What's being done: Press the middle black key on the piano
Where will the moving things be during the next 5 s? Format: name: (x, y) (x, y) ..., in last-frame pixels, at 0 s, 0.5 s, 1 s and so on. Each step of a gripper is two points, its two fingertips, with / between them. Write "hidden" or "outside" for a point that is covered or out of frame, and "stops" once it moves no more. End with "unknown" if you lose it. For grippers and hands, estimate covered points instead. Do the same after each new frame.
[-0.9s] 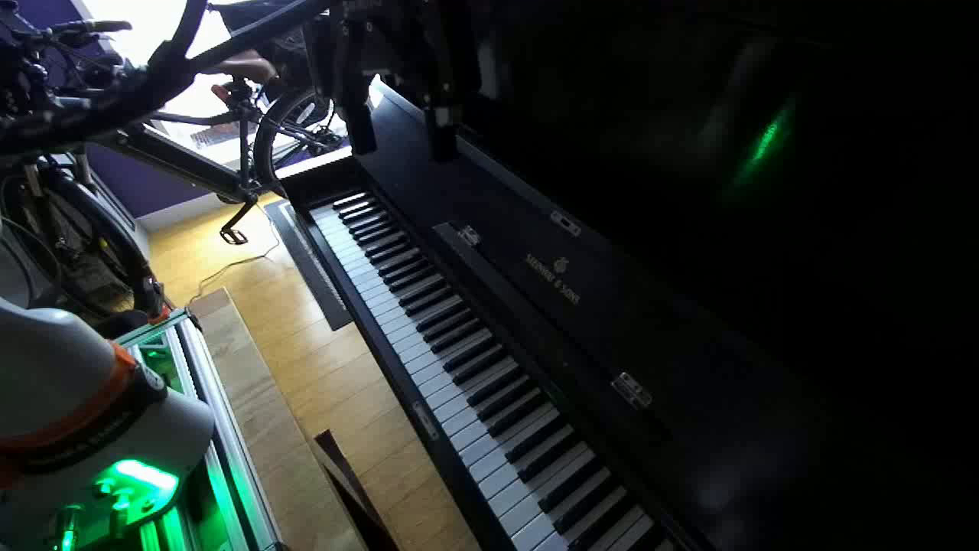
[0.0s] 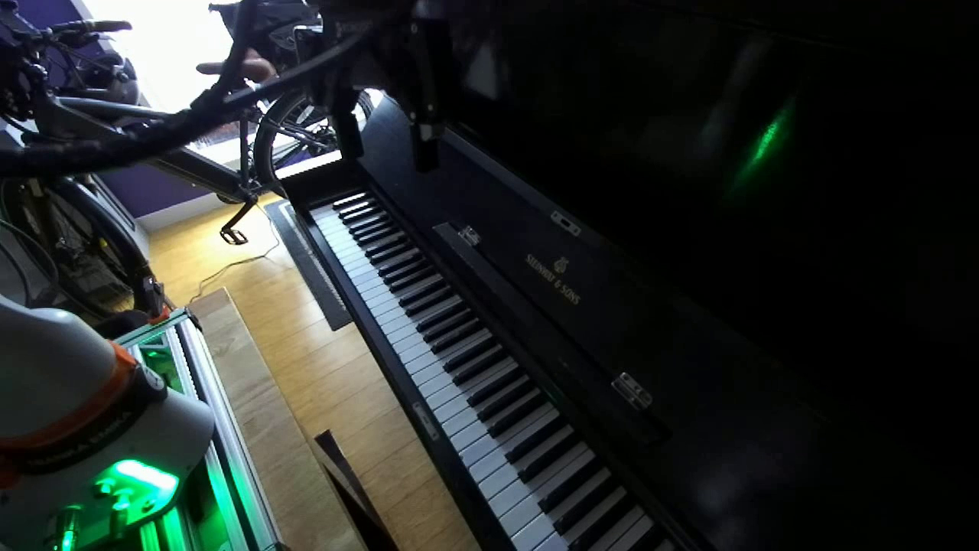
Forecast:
gripper: (425, 171)/(356, 160) (383, 196)/(326, 175) (368, 211)/(310, 189) (362, 264)/(320, 241) (366, 258)/(324, 235) (397, 269)/(365, 245) (392, 276)/(379, 263) (385, 273)/(384, 272) (395, 278)/(395, 277) stops

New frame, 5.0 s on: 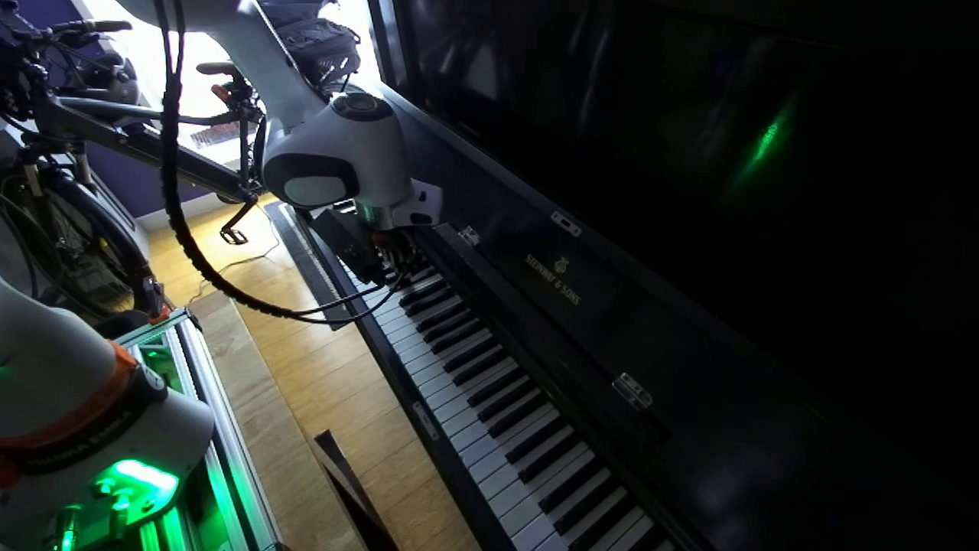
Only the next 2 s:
gripper: (402, 280)/(402, 280) (411, 276)/(405, 271) (415, 248)/(393, 229) (393, 220)/(368, 195) (369, 183)/(350, 157)

